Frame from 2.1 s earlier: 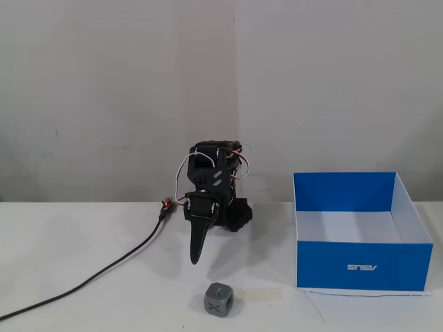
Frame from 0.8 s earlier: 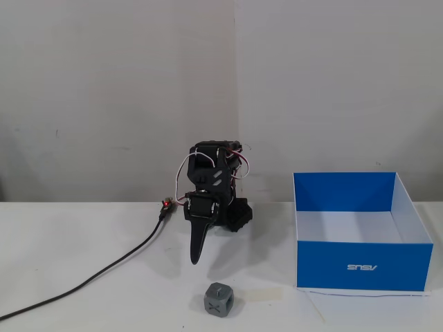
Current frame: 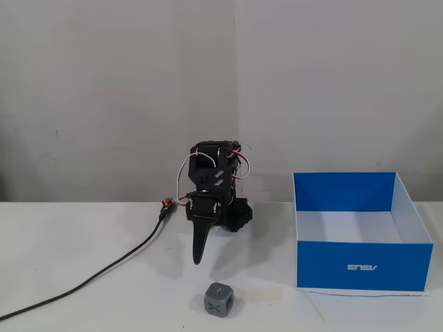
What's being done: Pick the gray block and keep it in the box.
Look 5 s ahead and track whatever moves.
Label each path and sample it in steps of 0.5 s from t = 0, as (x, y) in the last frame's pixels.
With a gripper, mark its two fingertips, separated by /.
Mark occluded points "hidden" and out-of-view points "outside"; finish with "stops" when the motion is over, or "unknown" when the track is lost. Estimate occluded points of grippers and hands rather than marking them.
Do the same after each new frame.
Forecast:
gray block: (219, 299) (219, 299) (219, 299) (219, 299) (219, 299) (219, 299) (221, 298) (226, 283) (289, 222) (345, 212) (354, 250)
gripper: (200, 262)/(200, 262) (204, 246)/(204, 246) (217, 241)/(217, 241) (219, 259)/(219, 259) (223, 278)/(208, 291) (226, 289)/(214, 302) (227, 299)/(217, 310) (227, 295)/(221, 303) (296, 226)/(300, 228) (343, 193)/(356, 193) (317, 221)/(317, 222)

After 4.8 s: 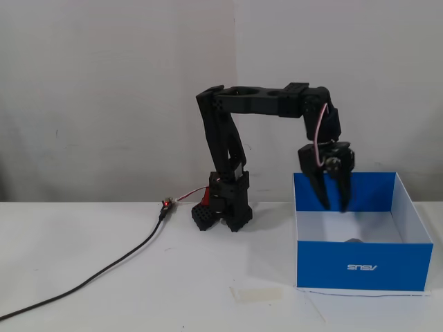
gripper: (331, 210)/(337, 211) (274, 239)/(274, 239) (206, 262)/(206, 262) (194, 264)/(194, 264) (197, 268)/(197, 268) (202, 263)/(202, 263) stops

